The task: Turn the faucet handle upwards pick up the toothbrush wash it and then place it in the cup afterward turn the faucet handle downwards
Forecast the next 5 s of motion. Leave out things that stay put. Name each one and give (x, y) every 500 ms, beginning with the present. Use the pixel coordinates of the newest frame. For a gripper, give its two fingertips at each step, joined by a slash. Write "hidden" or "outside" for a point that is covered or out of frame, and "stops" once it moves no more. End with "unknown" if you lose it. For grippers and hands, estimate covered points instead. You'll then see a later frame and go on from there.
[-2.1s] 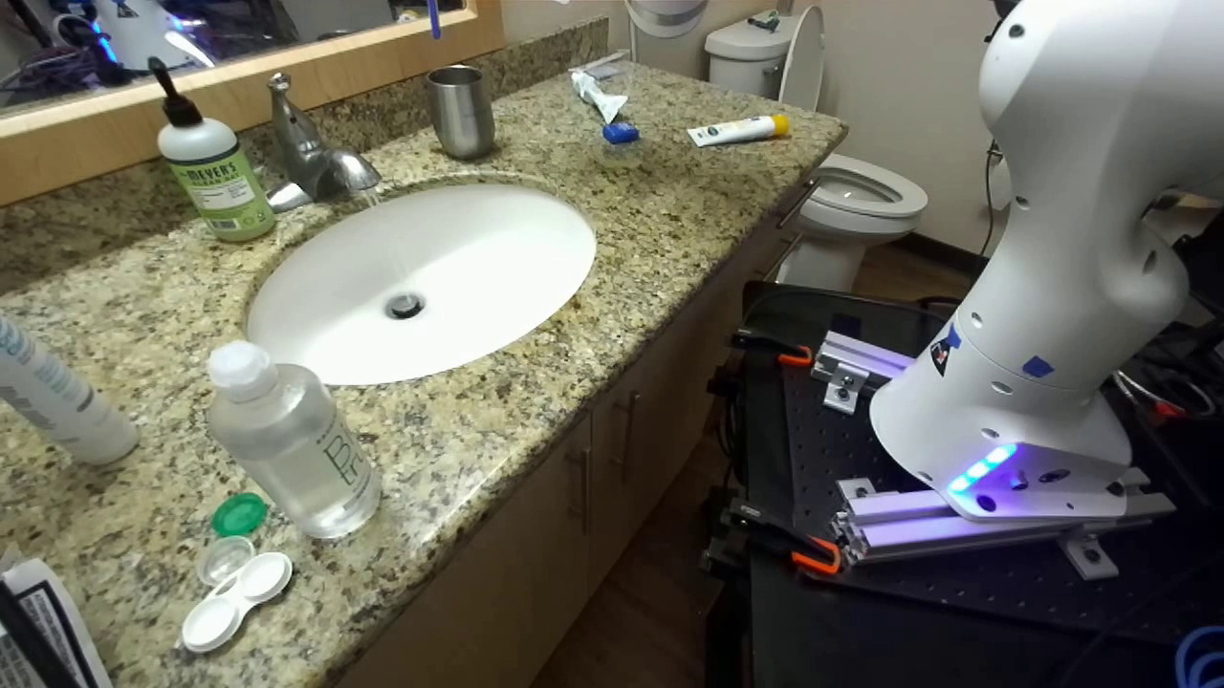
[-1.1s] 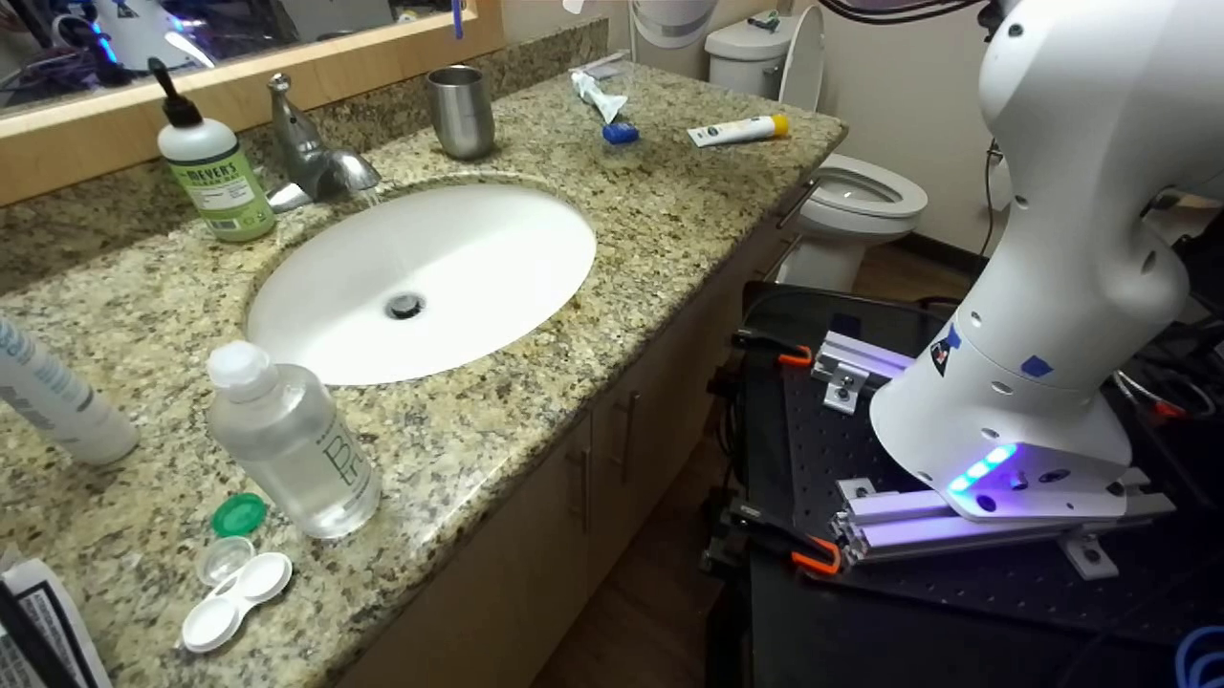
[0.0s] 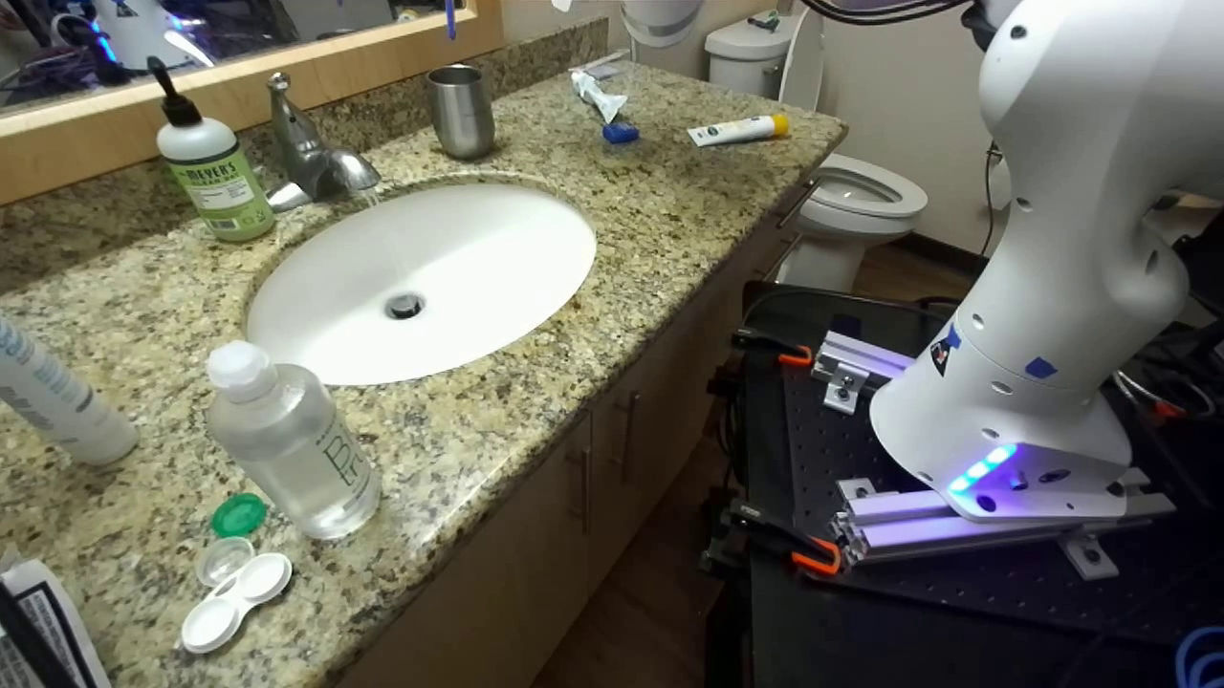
blue and white toothbrush: (449, 10) hidden hidden (469, 19) (465, 22) (460, 25) (458, 27) (461, 30) (456, 33) (451, 34) (463, 57)

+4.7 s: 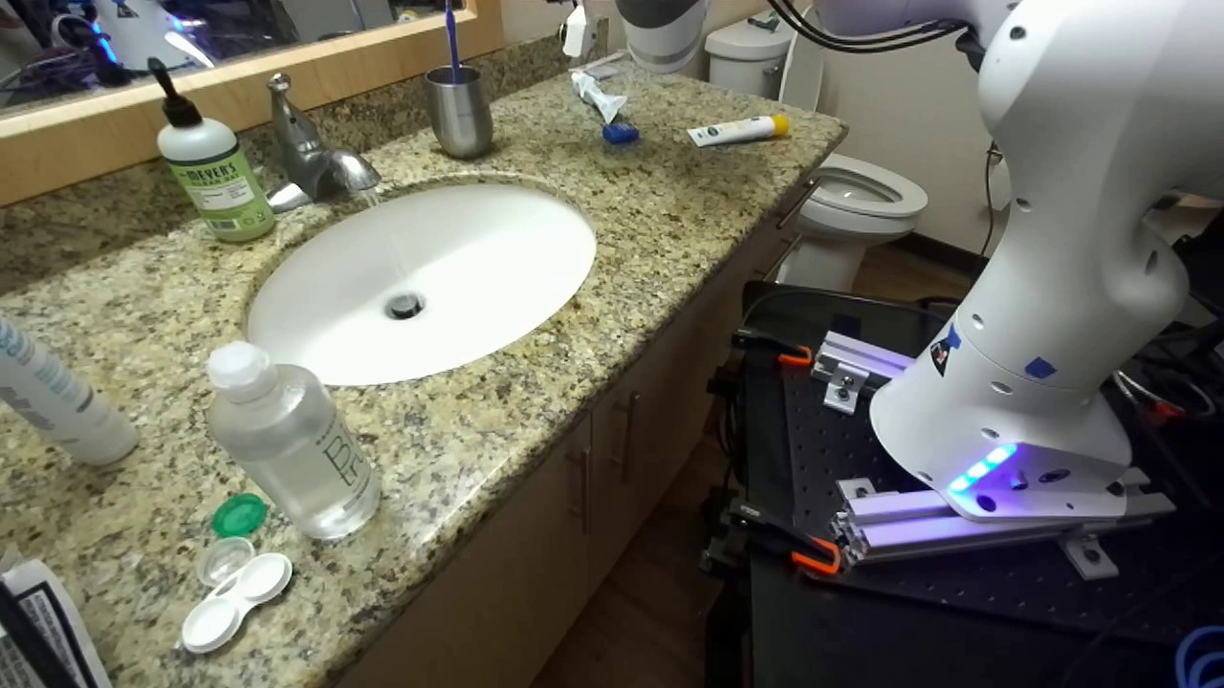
blue and white toothbrush: (451, 34) (469, 68) stops
gripper: outside outside outside outside outside/(494, 5) outside/(492, 45) outside/(327, 56) outside outside outside (363, 35)/(323, 52)

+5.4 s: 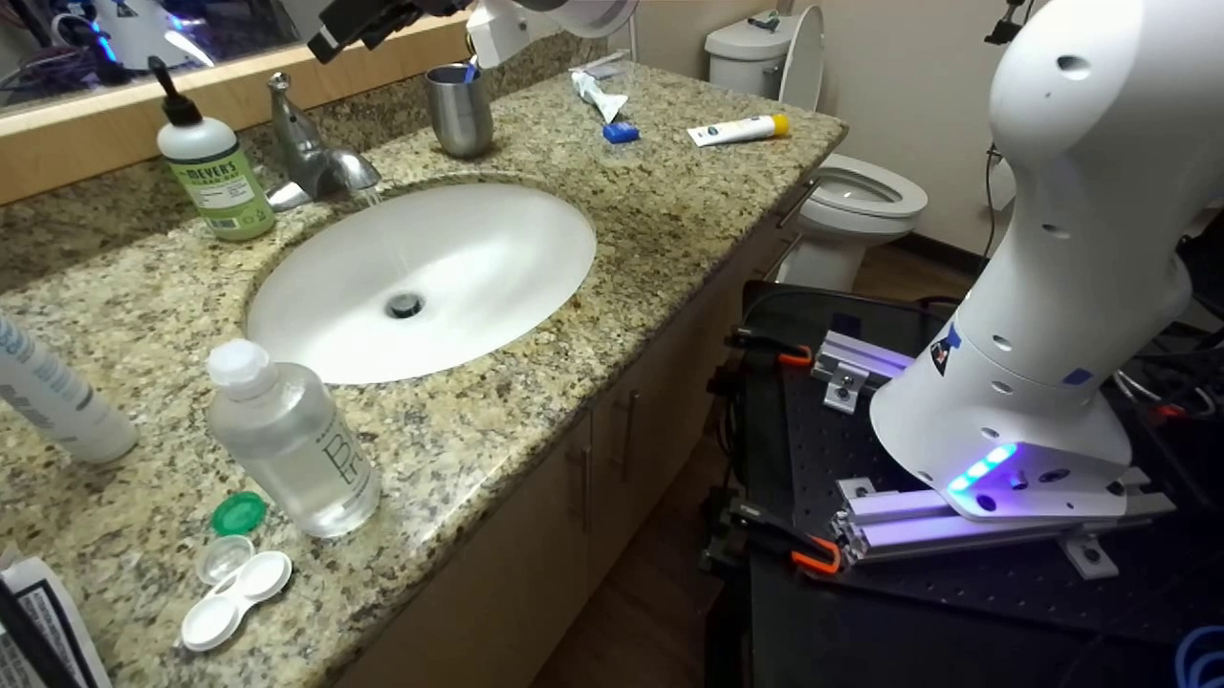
gripper: (362, 36)/(321, 52) (334, 17)/(282, 19) (332, 6)/(280, 5) (333, 47)/(283, 52) (352, 62)/(305, 68) (333, 37)/(284, 39) (322, 28)/(271, 28) (328, 43)/(279, 46) (347, 69)/(303, 78) (331, 58)/(287, 68) (293, 10)/(245, 16)

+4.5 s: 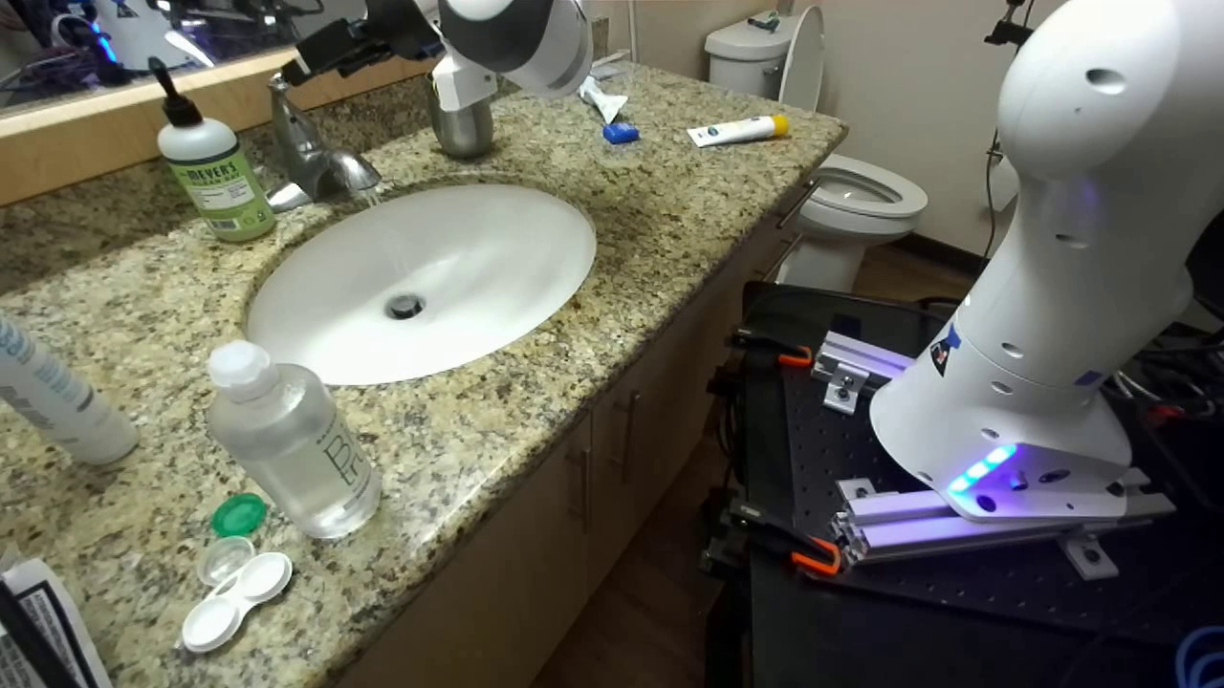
gripper: (337, 64)/(293, 74) (293, 10)/(245, 16) (301, 40)/(256, 50) (302, 44)/(256, 54) (313, 52)/(271, 65) (346, 46)/(309, 69) (283, 35)/(238, 45) (277, 27)/(231, 38) (290, 32)/(245, 44) (293, 24)/(247, 34) (345, 61)/(304, 78)

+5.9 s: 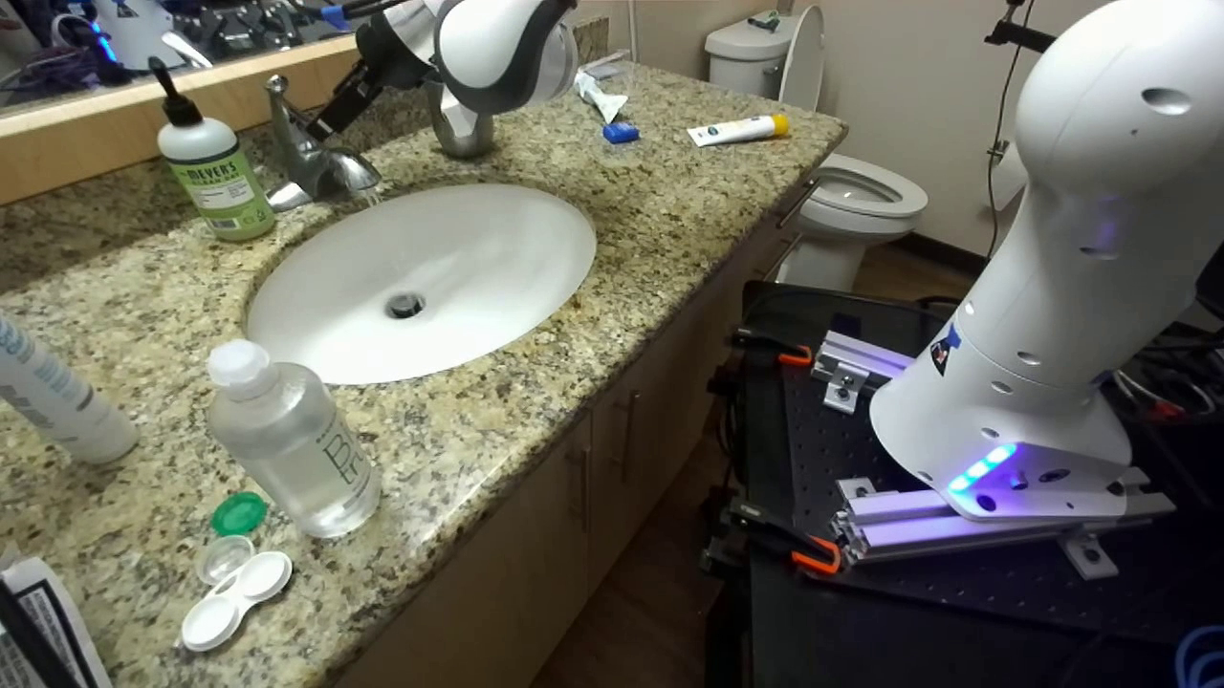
gripper: (338, 95)/(316, 131) (344, 69)/(325, 106) (329, 35)/(312, 76) (348, 18)/(337, 64) (385, 58)/(385, 106) (384, 48)/(382, 94) outside/(354, 24) outside/(322, 8) outside outside outside

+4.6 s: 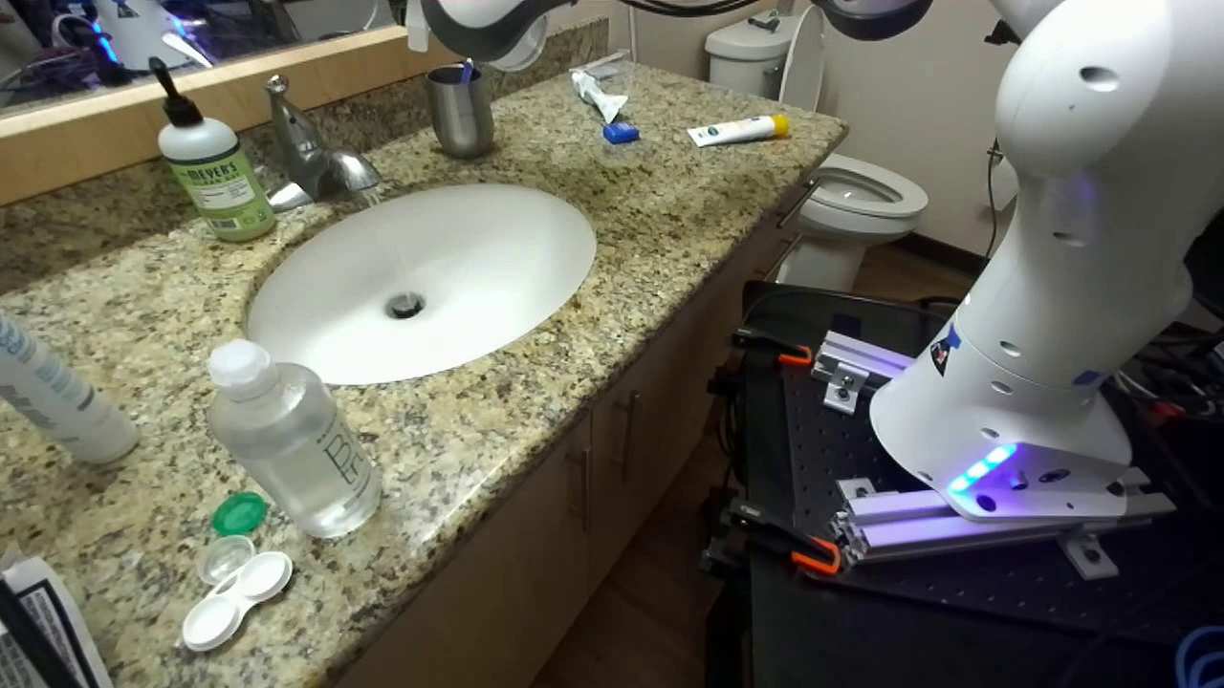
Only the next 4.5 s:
gripper: outside outside outside outside outside/(319, 61) outside/(260, 47) outside/(256, 36) outside/(237, 72) outside/(232, 38) outside/(241, 44)

